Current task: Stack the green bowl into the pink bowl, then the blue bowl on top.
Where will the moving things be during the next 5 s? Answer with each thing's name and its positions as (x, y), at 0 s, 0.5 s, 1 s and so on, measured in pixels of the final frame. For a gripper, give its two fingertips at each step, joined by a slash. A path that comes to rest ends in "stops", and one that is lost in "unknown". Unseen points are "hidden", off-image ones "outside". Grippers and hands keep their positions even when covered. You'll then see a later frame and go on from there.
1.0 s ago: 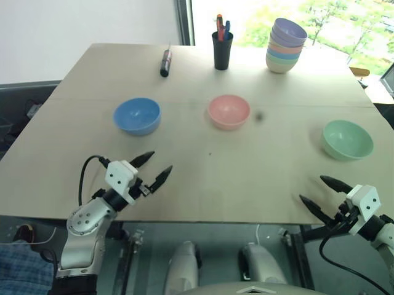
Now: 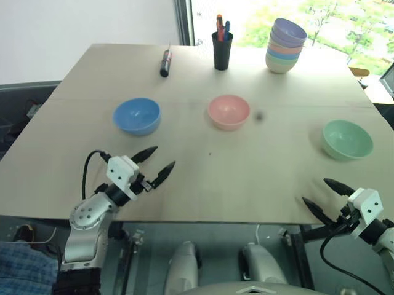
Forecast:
pink bowl: (228, 112) (228, 112) (228, 112) (228, 112) (228, 112) (230, 104) (235, 130) (233, 152) (238, 152) stops
left gripper: (158, 146)/(175, 161) (163, 140)/(180, 154) (164, 120)/(183, 136) (155, 131)/(175, 146) (142, 141)/(166, 154) (138, 137)/(163, 151) (142, 133)/(164, 148) (150, 130)/(171, 146) (167, 128)/(185, 146) (193, 129)/(207, 150) (209, 131)/(220, 153)
right gripper: (324, 179)/(302, 197) (324, 169)/(303, 188) (299, 130)/(286, 155) (247, 110)/(246, 136) (230, 115)/(232, 138) (230, 123)/(232, 127) (239, 150)/(241, 154) (240, 163)/(252, 181) (257, 141)/(265, 175) (312, 135)/(301, 159) (346, 138)/(327, 152)

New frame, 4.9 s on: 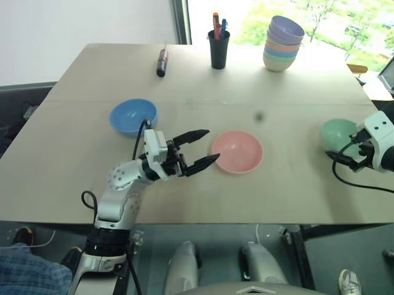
green bowl: (347, 140) (356, 137) (329, 119) (262, 129) (239, 146) stops
blue bowl: (134, 117) (134, 117) (134, 117) (134, 117) (134, 117) (134, 117) (134, 117) (130, 114) (144, 96) (217, 106) (236, 127)
left gripper: (209, 131)/(220, 154) (207, 130)/(219, 152) (206, 130)/(217, 152) (185, 128)/(199, 147) (177, 136)/(190, 155) (159, 109)/(178, 124) (147, 113)/(161, 124) (143, 118)/(149, 124) (157, 111)/(163, 115) (220, 131)/(224, 138) (240, 141)/(242, 156)
right gripper: (348, 136)/(325, 152) (338, 149)/(334, 151) (318, 134)/(312, 138) (260, 152)/(259, 157) (241, 147)/(247, 181) (269, 90)/(256, 127) (270, 85)/(259, 128) (272, 88)/(261, 130) (273, 89)/(261, 132) (273, 94)/(262, 135) (275, 95)/(262, 135)

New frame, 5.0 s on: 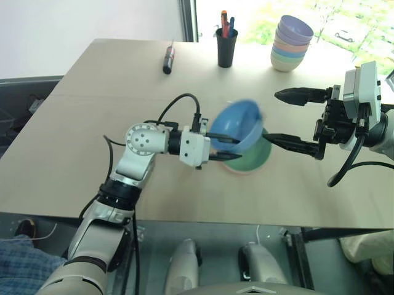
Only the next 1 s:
blue bowl: (236, 127) (242, 147) (242, 147)
left gripper: (240, 141)/(242, 156) (236, 108)/(241, 146) (186, 123)/(201, 148)
right gripper: (275, 95)/(262, 135) (273, 96)/(262, 137) (303, 140)/(290, 169)

